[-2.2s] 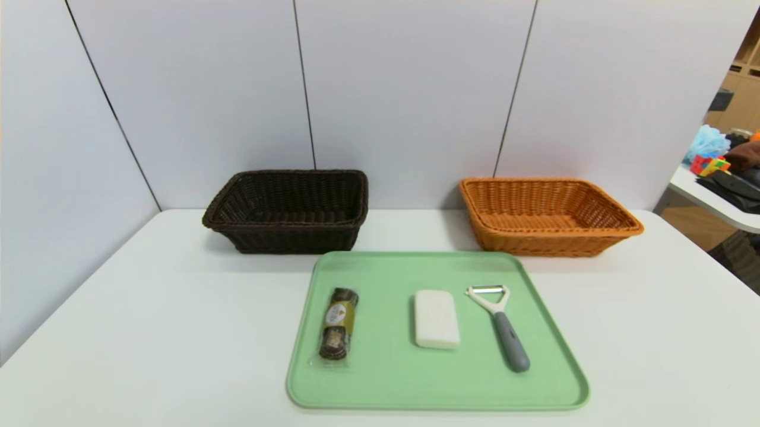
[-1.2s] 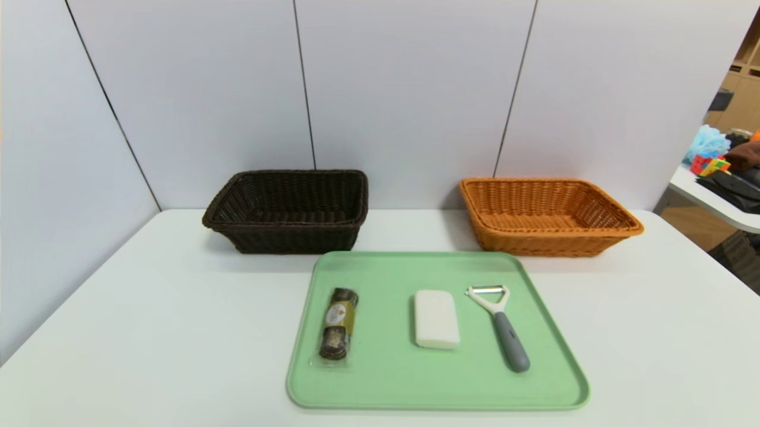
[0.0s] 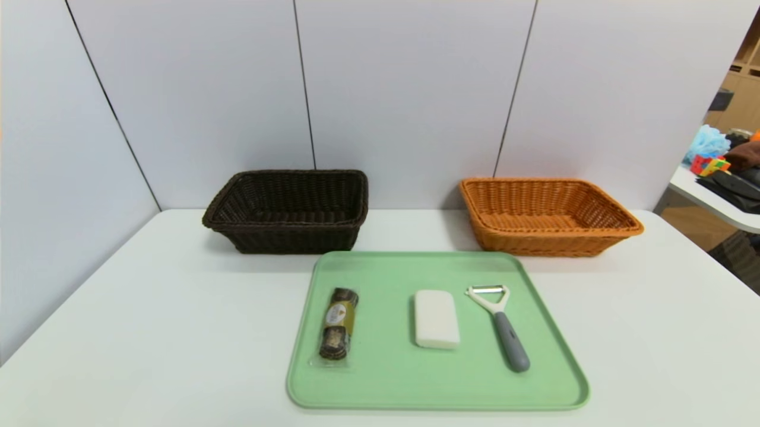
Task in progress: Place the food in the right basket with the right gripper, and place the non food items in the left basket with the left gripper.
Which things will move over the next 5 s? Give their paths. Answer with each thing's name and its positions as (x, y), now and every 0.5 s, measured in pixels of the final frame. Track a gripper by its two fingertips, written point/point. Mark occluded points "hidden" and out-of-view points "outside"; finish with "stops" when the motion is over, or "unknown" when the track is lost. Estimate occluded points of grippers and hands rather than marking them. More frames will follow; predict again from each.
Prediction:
robot's left gripper: outside outside/(68, 373) (47, 290)/(122, 301) (103, 269)/(168, 275) (158, 258)/(216, 273) (184, 260)/(237, 280) (190, 262)/(242, 284) (189, 266)/(241, 287) stops
robot's right gripper: outside outside (753, 333)/outside (726, 312)/outside (664, 306)/(726, 291) (590, 316)/(642, 293) (536, 310)/(596, 297) (488, 314)/(554, 310) (482, 324)/(546, 320) (478, 325)/(541, 321) (475, 321)/(537, 317)

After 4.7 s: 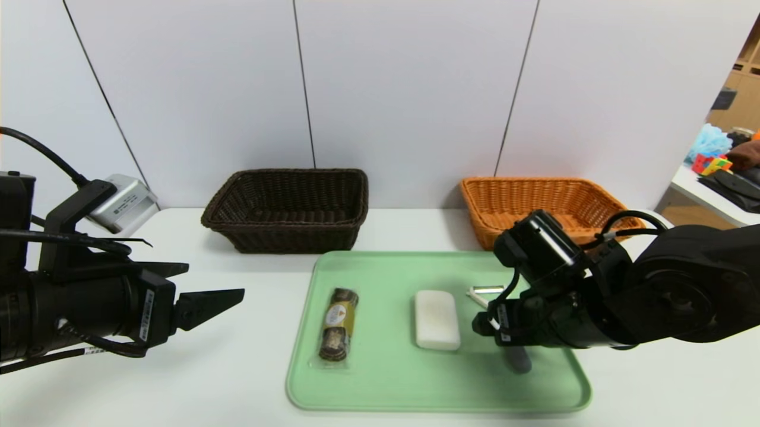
peeler with grey handle: (502, 326) (502, 326) (502, 326) (502, 326) (502, 326) (503, 326) (506, 321) (497, 277) (450, 212) (403, 163) (365, 145)
robot's left gripper: (188, 269)/(241, 291) (188, 270)/(241, 292) (189, 273)/(241, 294) (189, 273)/(241, 294) (189, 273)/(241, 294) (188, 272)/(241, 294) (188, 272)/(241, 294) (188, 273)/(240, 294) (187, 275)/(240, 296) (187, 279)/(240, 299) (188, 287)/(240, 307)
robot's right gripper: (477, 322)/(539, 318) (476, 322)/(538, 317) (479, 328)/(542, 322) (477, 331)/(540, 325) (477, 331)/(539, 325) (492, 332)/(527, 328) (505, 329)/(514, 328) (498, 281)/(507, 281) (458, 215)/(467, 214) (402, 175)/(411, 174) (364, 152)/(372, 150)

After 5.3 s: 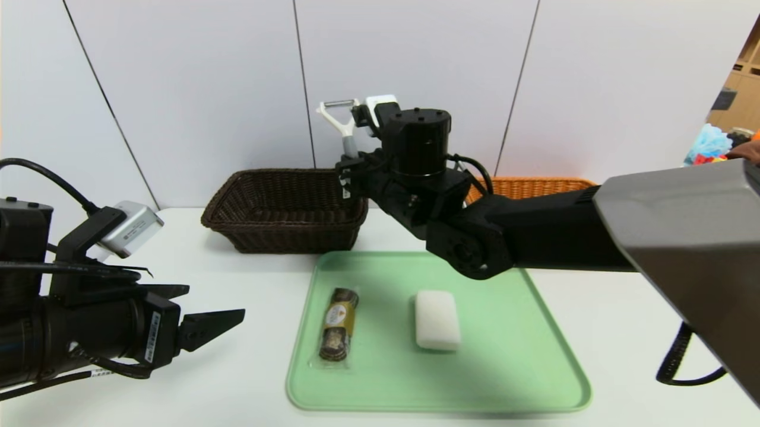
peeler with grey handle: (349, 141) (339, 158) (329, 175) (324, 179) (319, 198) (316, 219) stops
robot's left gripper: (189, 290)/(241, 311) (189, 291)/(241, 311) (190, 290)/(242, 310) (189, 288)/(242, 308) (190, 285)/(242, 305) (191, 276)/(243, 295) (193, 256)/(246, 274) (199, 246)/(252, 260) (205, 244)/(257, 257) (219, 243)/(270, 256) (246, 247)/(297, 263)
robot's right gripper: (349, 154)/(357, 152) (326, 174)/(333, 172) (326, 191)/(333, 189) (327, 189)/(334, 186) (321, 192)/(339, 185) (312, 185)/(349, 173) (336, 167)/(382, 155) (380, 168)/(431, 158) (429, 209)/(487, 198) (503, 267)/(568, 252) (525, 292)/(594, 280)

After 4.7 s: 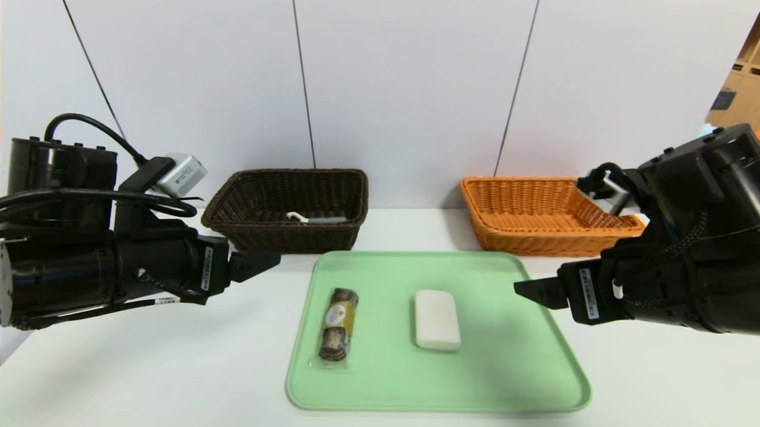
robot's left gripper: (226, 243)/(276, 256) (276, 248)/(329, 266) (332, 258)/(389, 276) (359, 267)/(419, 285) (366, 281)/(427, 298) (376, 284)/(437, 301) (382, 292)/(445, 306) (397, 304)/(463, 314) (406, 305)/(470, 315) (407, 309)/(469, 319) (415, 311)/(457, 319)
robot's right gripper: (519, 281)/(587, 268) (528, 302)/(596, 288) (527, 309)/(596, 298) (527, 312)/(596, 301) (525, 313)/(593, 303) (540, 313)/(609, 305) stops

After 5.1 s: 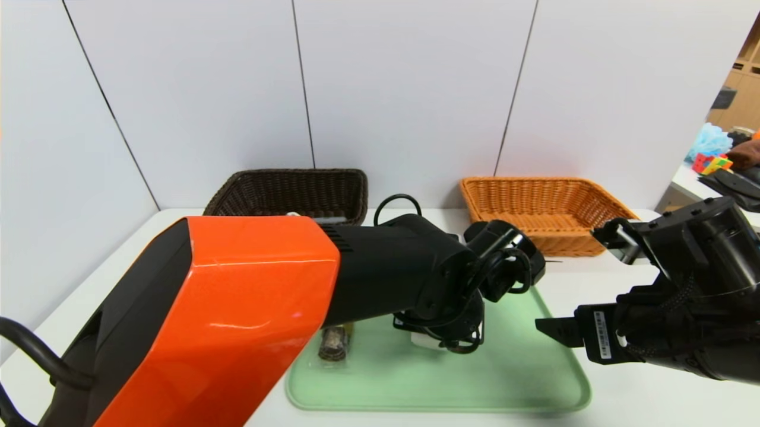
white soap bar: (435, 319) (430, 315) (404, 271) (343, 198) (310, 178) (303, 183) (300, 196) (298, 206) (298, 212) stops
robot's left gripper: (416, 311)/(454, 318) (415, 307)/(449, 313) (395, 268)/(431, 271) (334, 196)/(368, 195) (296, 169)/(327, 166) (291, 170)/(319, 167) (287, 190)/(313, 188) (291, 199)/(317, 197) (292, 202)/(317, 200) (287, 202)/(322, 199) (274, 178)/(320, 173)

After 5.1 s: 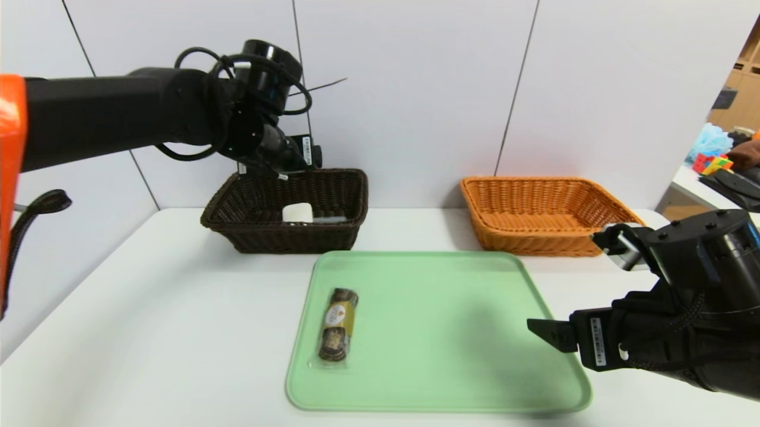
wrapped snack roll with gold label: (338, 325) (338, 325) (338, 325) (338, 325) (338, 325) (338, 325) (338, 325) (338, 325) (346, 326) (351, 318) (353, 310)
robot's left gripper: (269, 170)/(319, 164) (250, 185)/(312, 177) (208, 235)/(278, 237) (171, 264)/(244, 276) (161, 274)/(235, 289) (157, 281)/(231, 298) (157, 280)/(231, 296) (158, 278)/(231, 294) (161, 273)/(235, 288) stops
robot's right gripper: (532, 319)/(598, 310) (518, 305)/(583, 294) (471, 290)/(534, 275) (409, 288)/(473, 275) (368, 294)/(431, 285) (341, 298)/(403, 293) (317, 304)/(380, 300) (317, 312)/(379, 306) (335, 317)/(364, 314) (343, 316)/(355, 314) (355, 289)/(367, 288)

